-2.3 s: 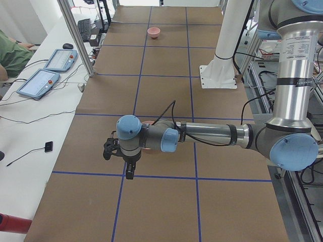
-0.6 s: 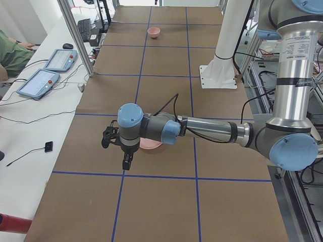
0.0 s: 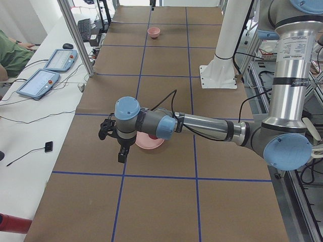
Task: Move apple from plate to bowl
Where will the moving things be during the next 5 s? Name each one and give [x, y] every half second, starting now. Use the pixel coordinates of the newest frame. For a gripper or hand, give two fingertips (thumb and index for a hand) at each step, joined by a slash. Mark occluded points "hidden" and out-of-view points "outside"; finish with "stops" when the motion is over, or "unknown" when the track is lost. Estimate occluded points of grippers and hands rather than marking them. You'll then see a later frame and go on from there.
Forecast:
small pink bowl: [154, 33] [154, 33] [154, 33] [153, 33] [152, 34] [150, 35] [147, 34] [144, 34] [144, 37] [144, 40] [145, 44]
robot's left gripper: [123, 160]/[129, 144] [122, 159]/[127, 142] [121, 157]/[126, 141] [121, 153]/[126, 136] [126, 141]/[129, 126] [138, 133]/[139, 120] [145, 133]/[146, 121] [148, 135]/[149, 123] [151, 138]/[152, 126] [153, 139]/[154, 128] [154, 136]/[155, 126]
robot's right gripper: [152, 12]/[150, 8] [151, 20]/[148, 17] [154, 28]/[152, 25] [155, 31]/[154, 29] [153, 32]/[153, 32] [149, 32]/[149, 32] [146, 31]/[146, 31] [145, 31]/[145, 31] [145, 34]/[145, 34] [145, 37]/[145, 37] [146, 41]/[146, 41]

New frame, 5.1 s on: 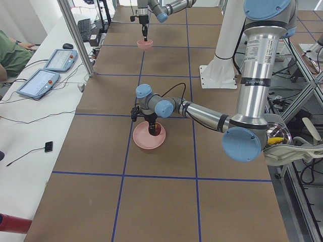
red-yellow apple: [155, 130] [153, 120] [151, 110] [149, 100] [148, 86] [147, 72] [145, 63] [146, 66] [147, 69] stops
small pink bowl: [145, 44] hidden hidden hidden hidden [146, 72] stops
robot's left gripper: [154, 134]/[154, 124] [150, 116]/[150, 107] [149, 108]/[149, 99] [148, 103]/[148, 95] [148, 93]/[147, 85] [149, 75]/[148, 68] [145, 68]/[144, 61] [147, 71]/[146, 64] [148, 73]/[147, 66] [147, 75]/[146, 67] [144, 74]/[143, 65]
robot's right gripper: [146, 43]/[146, 43] [148, 54]/[148, 54] [143, 62]/[143, 62] [146, 66]/[146, 65] [146, 67]/[146, 65] [140, 57]/[142, 53] [142, 45]/[143, 41] [145, 37]/[145, 33] [144, 35]/[144, 30] [143, 32]/[144, 27] [142, 27]/[144, 22]

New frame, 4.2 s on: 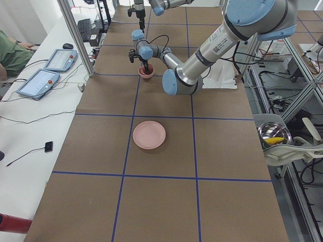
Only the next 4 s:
hand on the right: [35, 45]/[36, 49] [35, 45]/[36, 49] [35, 45]/[36, 49] [35, 45]/[36, 49] [28, 45]/[27, 49] [20, 45]/[17, 48] [19, 44]/[16, 45] [33, 41]/[33, 40] [45, 39]/[49, 35]
robot's left gripper: [148, 74]/[147, 67] [147, 74]/[145, 65] [140, 79]/[139, 70] [131, 96]/[134, 86] [120, 137]/[125, 123] [122, 173]/[126, 155] [123, 177]/[128, 158] [122, 175]/[128, 157] [122, 174]/[127, 156]
robot's right gripper: [143, 34]/[144, 29] [142, 30]/[144, 25] [144, 23]/[145, 18] [149, 17]/[149, 12] [151, 14]/[151, 9] [154, 11]/[155, 6] [155, 10]/[156, 5] [156, 7]/[157, 2] [156, 7]/[157, 2]

